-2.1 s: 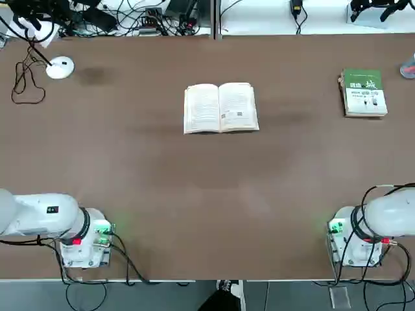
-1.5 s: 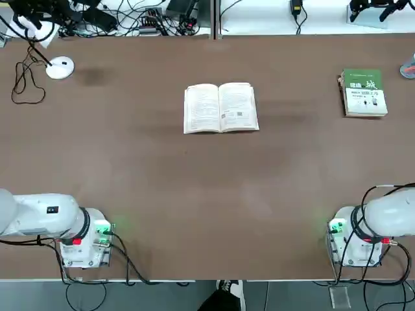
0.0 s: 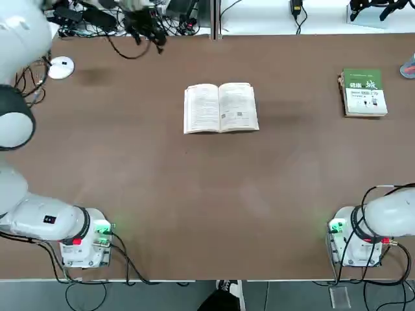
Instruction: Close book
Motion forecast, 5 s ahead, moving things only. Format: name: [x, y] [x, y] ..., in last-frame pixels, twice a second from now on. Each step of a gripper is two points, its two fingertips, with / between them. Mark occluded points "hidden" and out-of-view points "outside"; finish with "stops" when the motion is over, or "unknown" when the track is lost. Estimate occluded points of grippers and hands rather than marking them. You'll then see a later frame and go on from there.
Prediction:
left gripper: [139, 44]/[160, 52] [152, 51]/[172, 61] [164, 56]/[182, 66] [171, 56]/[187, 68] [177, 57]/[191, 69] [184, 62]/[196, 73] [192, 69]/[200, 76] [199, 76]/[204, 80] [205, 81]/[207, 81] stops
right gripper: [352, 21]/[381, 20] [347, 24]/[375, 23] [334, 31]/[360, 31] [319, 42]/[337, 42] [307, 49]/[314, 49] [290, 56]/[292, 55] [276, 64]/[277, 62] [267, 73]/[268, 71] [261, 80]/[263, 78] [258, 84]/[259, 82] [255, 88]/[256, 86]

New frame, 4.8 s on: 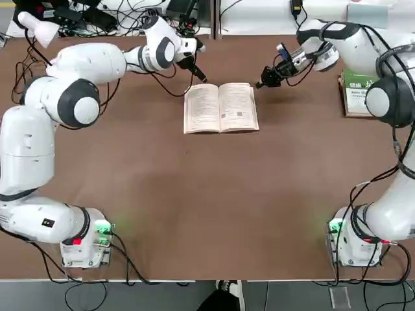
left gripper: [204, 82]/[206, 82] [205, 87]/[207, 86] [206, 90]/[208, 89] [207, 90]/[209, 89] [209, 91]/[211, 90] [210, 92]/[212, 91] [210, 92]/[212, 91] [210, 94]/[212, 92] [210, 95]/[212, 93] stops
right gripper: [257, 87]/[258, 85] [253, 90]/[254, 89] [251, 94]/[251, 92] [250, 97]/[250, 95] [248, 98]/[248, 96] [249, 98]/[249, 97] stops

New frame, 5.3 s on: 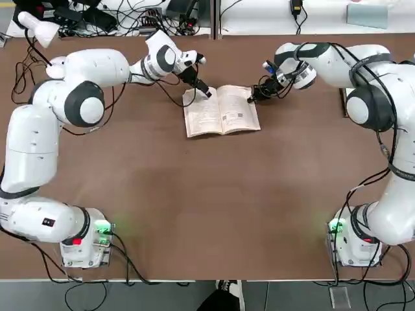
left gripper: [209, 97]/[211, 95] [209, 95]/[211, 93] [209, 92]/[211, 90] [209, 89]/[212, 87] [209, 86]/[212, 84] [209, 84]/[213, 82] [209, 83]/[213, 81] [209, 83]/[213, 82] [209, 85]/[212, 84] [200, 83]/[211, 83] [199, 83]/[212, 82]

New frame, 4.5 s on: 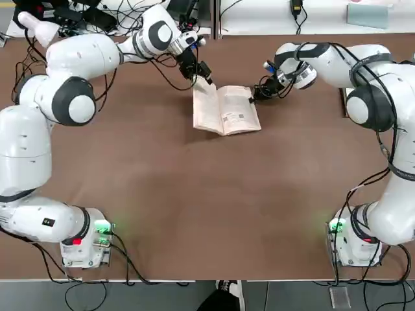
white paperback book: [224, 108] [225, 107] [225, 107] [226, 107] [227, 107] [228, 107] [229, 107] [230, 107] [231, 108] stops
left gripper: [200, 83]/[211, 83] [199, 83]/[212, 82] [198, 83]/[213, 82] [196, 82]/[214, 81] [198, 83]/[217, 82] [200, 84]/[219, 82] [202, 85]/[222, 83] [204, 86]/[223, 85] [205, 87]/[225, 86] [207, 88]/[227, 86] [209, 89]/[230, 87]

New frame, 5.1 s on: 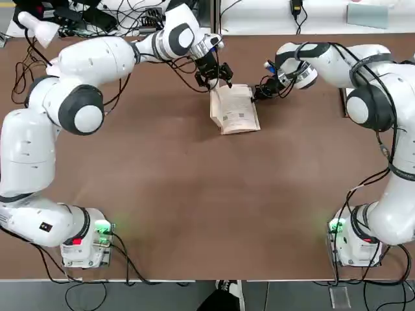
left gripper: [209, 89]/[230, 87] [213, 90]/[233, 86] [217, 91]/[237, 87] [218, 91]/[238, 86] [211, 80]/[231, 79] [204, 70]/[224, 73] [194, 58]/[215, 63] [179, 45]/[201, 50] [160, 35]/[182, 39] [134, 32]/[158, 33] [108, 29]/[134, 27]
right gripper: [250, 102]/[250, 100] [250, 102]/[250, 100] [250, 102]/[250, 100] [251, 101]/[251, 99] [257, 98]/[257, 96] [262, 96]/[262, 93] [275, 90]/[275, 88] [291, 83]/[293, 82] [302, 76]/[311, 76] [311, 68]/[325, 66] [320, 60]/[338, 56]

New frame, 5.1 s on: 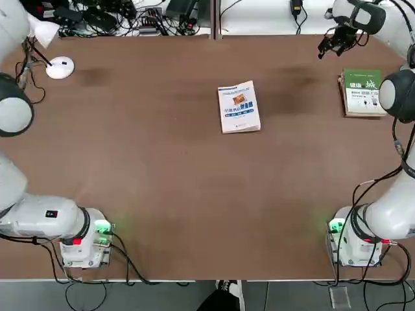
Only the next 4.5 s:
left gripper: [102, 29]/[130, 25] [81, 31]/[111, 29] [59, 32]/[90, 32] [46, 32]/[76, 33] [38, 34]/[69, 36] [30, 36]/[61, 38] [32, 37]/[62, 38] [37, 38]/[67, 38] [44, 39]/[73, 39] [50, 39]/[78, 40]
right gripper: [320, 58]/[338, 55] [330, 41]/[352, 39] [343, 30]/[367, 28] [351, 27]/[376, 26] [358, 24]/[385, 23] [362, 18]/[392, 17] stops

